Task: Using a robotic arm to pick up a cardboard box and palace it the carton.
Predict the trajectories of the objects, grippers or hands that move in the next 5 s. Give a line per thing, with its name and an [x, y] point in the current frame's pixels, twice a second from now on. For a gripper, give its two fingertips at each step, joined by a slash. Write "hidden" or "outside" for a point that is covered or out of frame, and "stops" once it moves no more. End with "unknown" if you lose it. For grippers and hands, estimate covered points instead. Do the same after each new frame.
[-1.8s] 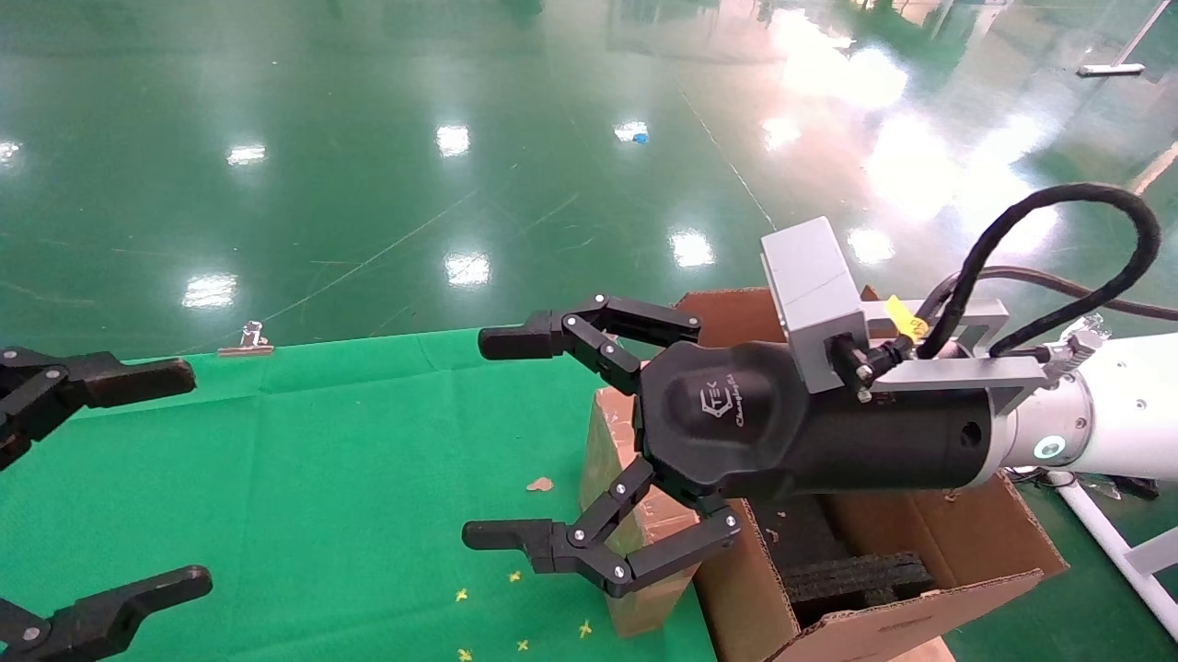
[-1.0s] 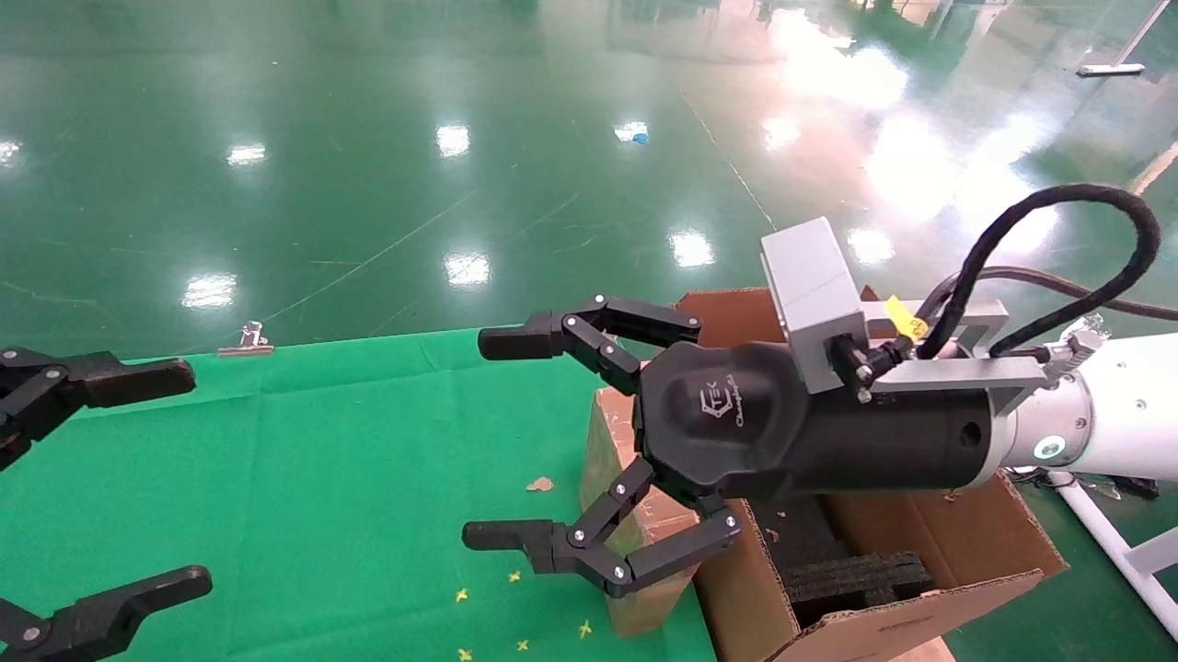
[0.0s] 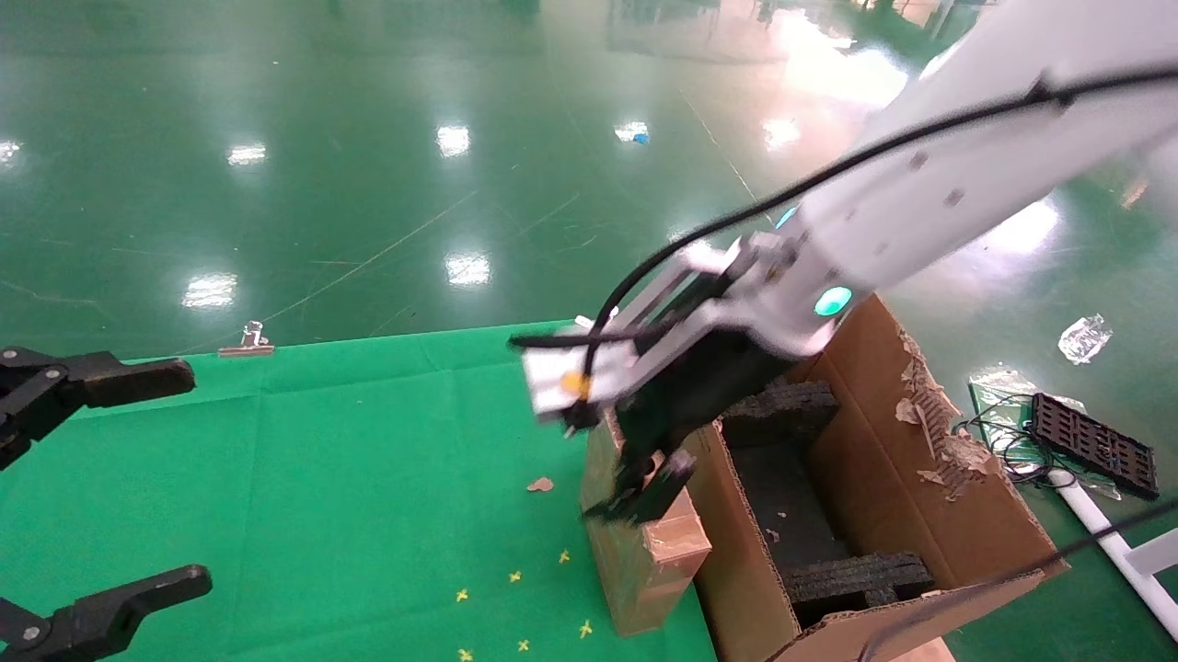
small brown cardboard box: [640, 508] [640, 508] [640, 508] [641, 508] [645, 508] [649, 508] [626, 452] [770, 223] [889, 316] [909, 421] [903, 454]
robot's left gripper: outside/[42, 465] outside/[42, 465] outside/[42, 465] outside/[42, 465] outside/[43, 465] [65, 652]/[57, 474] [93, 601]/[86, 501] [102, 559]/[100, 532] [102, 550]/[102, 540] [102, 565]/[99, 527] [89, 611]/[82, 495]
robot's right gripper: [590, 543]/[563, 451] [665, 528]/[638, 440] [649, 511]/[668, 434] [623, 528]/[669, 474] [628, 542]/[673, 491] [643, 549]/[681, 505] [645, 475]/[664, 454] [775, 247]/[787, 241] [907, 341]/[920, 337] [927, 430]/[941, 427] [927, 468]/[941, 466]

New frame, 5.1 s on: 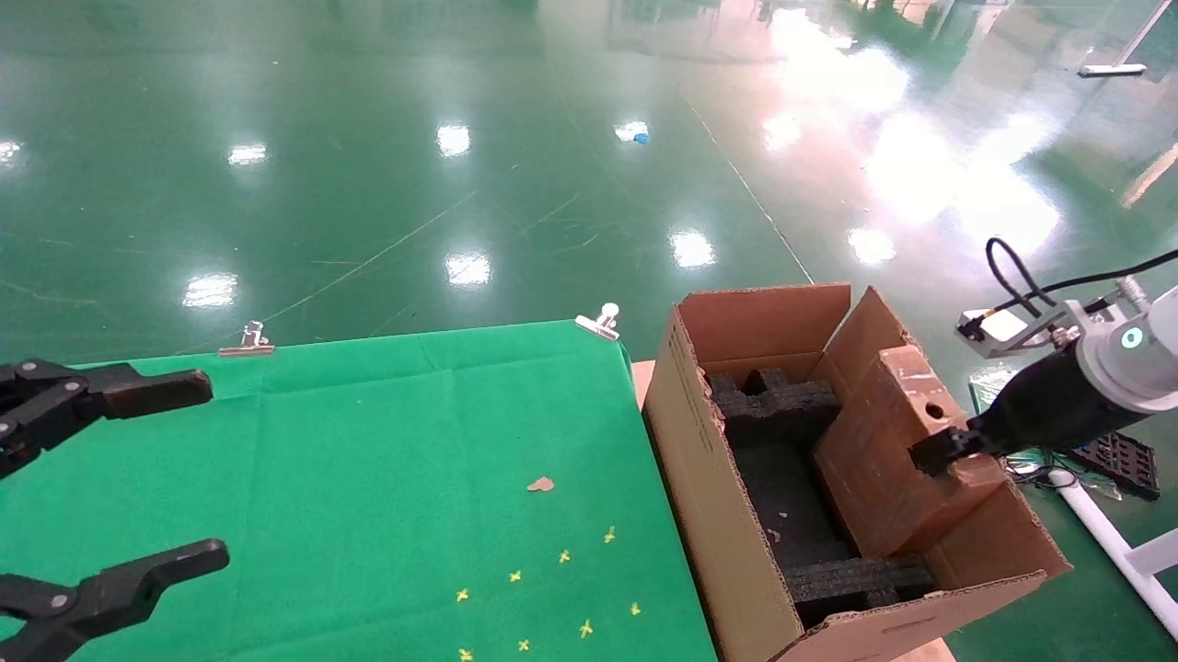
small brown cardboard box: [902, 458] [890, 469] [879, 480] [864, 490] [849, 500] [834, 509] stops
robot's left gripper: [83, 623]/[75, 488] outside/[50, 470] outside/[42, 465] stops
robot's right gripper: [925, 475]/[939, 473] [902, 503]/[914, 501] [892, 504]/[905, 502] [890, 504]/[914, 501] [868, 442]/[913, 433] [867, 274]/[924, 259] [818, 251]/[871, 233] [683, 303]/[723, 272] [578, 365]/[607, 311] [512, 440]/[529, 347] [491, 535]/[497, 387]

